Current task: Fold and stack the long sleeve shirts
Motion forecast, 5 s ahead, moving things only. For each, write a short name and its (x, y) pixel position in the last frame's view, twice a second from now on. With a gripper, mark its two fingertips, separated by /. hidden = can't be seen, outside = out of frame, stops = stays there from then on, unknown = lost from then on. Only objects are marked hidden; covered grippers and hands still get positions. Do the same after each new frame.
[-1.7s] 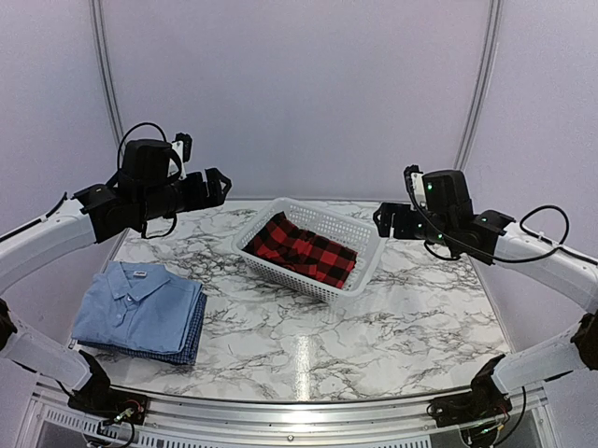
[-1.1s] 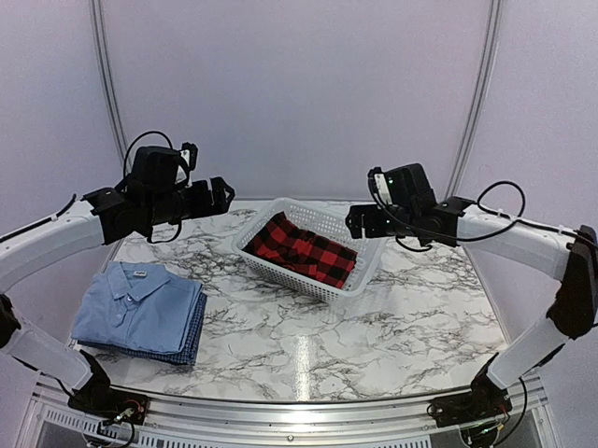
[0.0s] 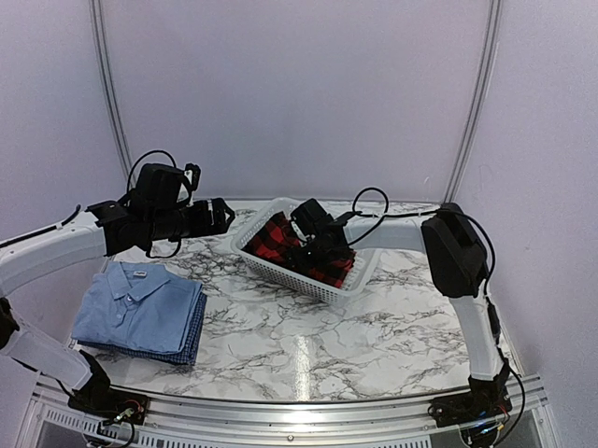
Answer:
red and black plaid shirt: (299, 251) (294, 246) (316, 222) (381, 167) (438, 186) (420, 233) (412, 250) (411, 258) (410, 263) (409, 265) (386, 245)
white plastic basket: (306, 250) (302, 251) (299, 251) (299, 251) (299, 251) (299, 251) (291, 248) (244, 237) (197, 225) (163, 215) (158, 214)
robot's left gripper: (200, 221)/(234, 215) (202, 222)/(235, 216) (215, 219)/(246, 214) (271, 221)/(303, 224) (357, 257)/(388, 269) (378, 270)/(410, 282) (371, 258)/(404, 267) (322, 230)/(355, 232) (250, 214)/(279, 212) (215, 206)/(241, 201) (218, 206)/(245, 202)
robot's right gripper: (291, 268)/(316, 258) (296, 246)/(296, 246) (310, 168)/(310, 168) (406, 66)/(406, 66) (455, 65)/(455, 65) (411, 147)/(411, 147) (437, 182)/(437, 182) (432, 195)/(432, 195) (421, 214)/(421, 214) (410, 217)/(410, 217) (361, 186)/(361, 186)

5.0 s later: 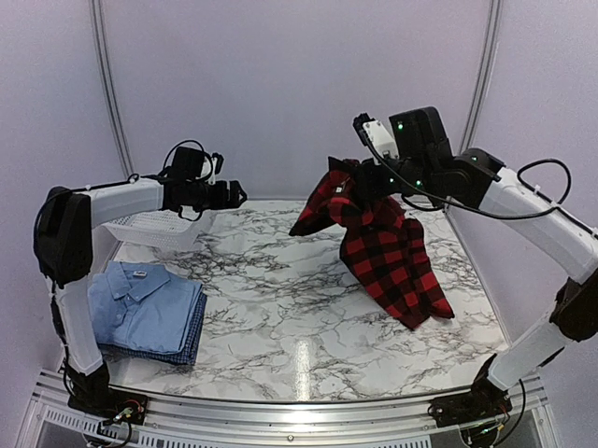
red and black plaid shirt: (382, 241) (312, 199) (307, 261) (306, 277) (306, 277) (305, 276) (304, 275) (296, 247) (285, 207) (302, 214) (323, 256)
robot's left gripper: (219, 201)/(246, 198) (213, 166)/(242, 164) (216, 191)/(244, 190) (233, 244)/(262, 245) (261, 248)/(287, 252) (269, 244)/(294, 249) (287, 235)/(287, 235) (266, 176)/(266, 176) (235, 105)/(235, 105) (186, 42)/(186, 42) (242, 99)/(242, 99)
robot's right gripper: (355, 176)/(355, 176) (342, 96)/(342, 96) (349, 181)/(355, 181) (356, 219)/(382, 218) (343, 264)/(366, 263) (329, 283)/(351, 282) (356, 281)/(356, 281) (399, 243)/(399, 243) (444, 169)/(444, 169) (506, 97)/(506, 97) (457, 127)/(457, 127)

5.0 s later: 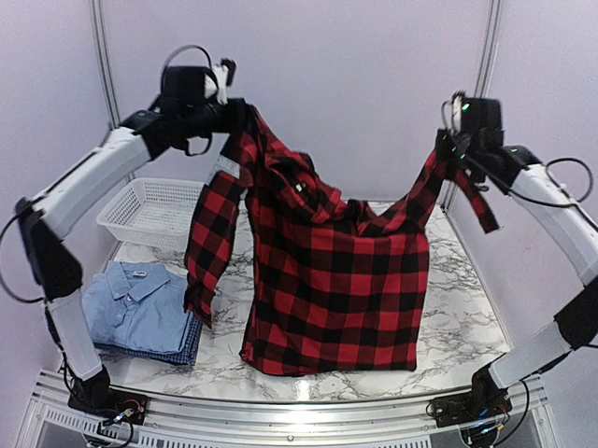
red and black plaid shirt: (325, 266) (326, 281) (326, 296) (327, 310) (327, 310) (327, 310) (327, 310) (327, 310) (327, 308) (327, 304) (327, 300)
robot's left gripper: (248, 114)/(248, 114) (249, 213)/(258, 213) (234, 205)/(257, 204) (263, 263)/(287, 261) (258, 285)/(281, 280) (258, 281)/(281, 277) (256, 280)/(279, 275) (256, 279)/(279, 275) (256, 279)/(279, 274) (256, 274)/(279, 269) (253, 273)/(277, 267)
robot's right gripper: (449, 142)/(449, 142) (458, 227)/(460, 227) (406, 221)/(428, 220) (323, 264)/(340, 253) (313, 271)/(326, 262) (323, 239)/(323, 239) (309, 261)/(324, 251) (312, 269)/(328, 257) (318, 252)/(318, 252) (336, 212)/(336, 212) (337, 214)/(357, 205)

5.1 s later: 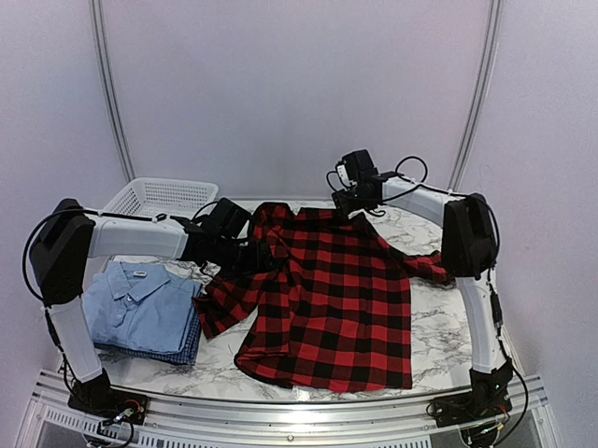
red and black plaid shirt: (327, 300) (327, 300) (331, 290) (331, 290) (333, 289) (335, 288) (347, 283) (356, 279) stops
robot's left gripper: (252, 272)/(276, 266) (252, 270)/(276, 264) (247, 267)/(271, 261) (246, 264)/(270, 258) (236, 265)/(260, 259) (228, 276)/(253, 271) (220, 276)/(244, 273) (207, 288)/(227, 287) (204, 309)/(223, 301) (209, 321)/(230, 295) (212, 322)/(227, 299)
robot's right gripper: (339, 206)/(360, 198) (322, 231)/(331, 230) (347, 209)/(364, 211) (358, 202)/(378, 205) (367, 242)/(385, 245) (385, 250)/(403, 255) (402, 234)/(420, 239) (373, 223)/(393, 224) (355, 231)/(376, 229) (356, 227)/(376, 226) (353, 231)/(373, 230)

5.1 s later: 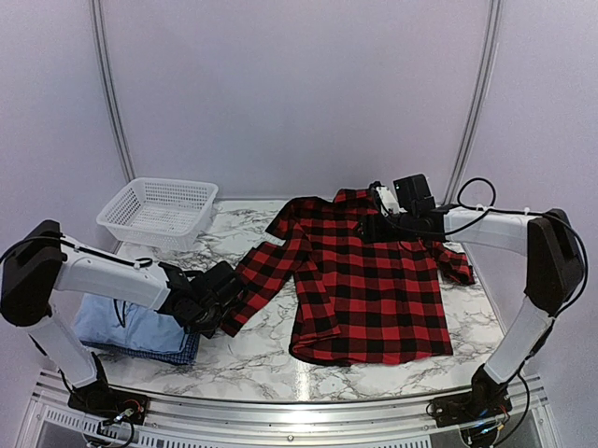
red and black plaid shirt: (356, 279) (356, 279) (357, 278) (356, 274) (351, 269) (352, 268) (352, 268) (352, 268) (347, 269) (344, 272) (345, 276)
robot's left gripper: (211, 322)/(226, 300) (214, 310)/(217, 307) (223, 292)/(223, 292) (197, 213)/(197, 213) (171, 148)/(171, 148) (184, 149)/(184, 149) (189, 132)/(189, 132) (192, 132)/(192, 132) (191, 126)/(191, 126) (195, 126)/(195, 126) (247, 129)/(247, 129)
robot's right gripper: (353, 231)/(373, 230) (353, 231)/(372, 230) (351, 232)/(371, 230) (328, 253)/(347, 250) (315, 298)/(332, 295) (328, 322)/(345, 319) (328, 326)/(340, 325) (330, 333)/(332, 333) (256, 320)/(256, 320) (247, 339)/(247, 339) (263, 345)/(276, 339)

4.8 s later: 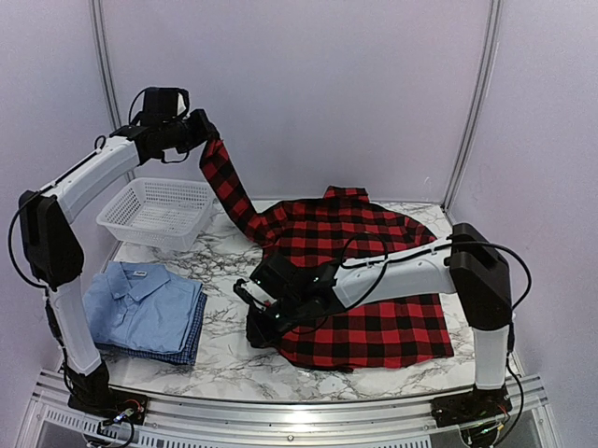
robot's left gripper: (213, 129)/(213, 129) (273, 146)/(273, 146) (297, 166)/(297, 166) (303, 176)/(303, 176) (308, 178)/(308, 178) (288, 197)/(300, 190) (242, 285)/(254, 281) (233, 347)/(245, 345) (236, 351)/(245, 349) (231, 350)/(240, 347) (240, 350)/(246, 347)
robot's right gripper: (249, 339)/(249, 339) (272, 280)/(293, 274) (293, 184)/(317, 188) (290, 189)/(313, 193) (301, 192)/(312, 194) (312, 188)/(312, 188) (321, 172)/(321, 172) (318, 169)/(318, 169) stops

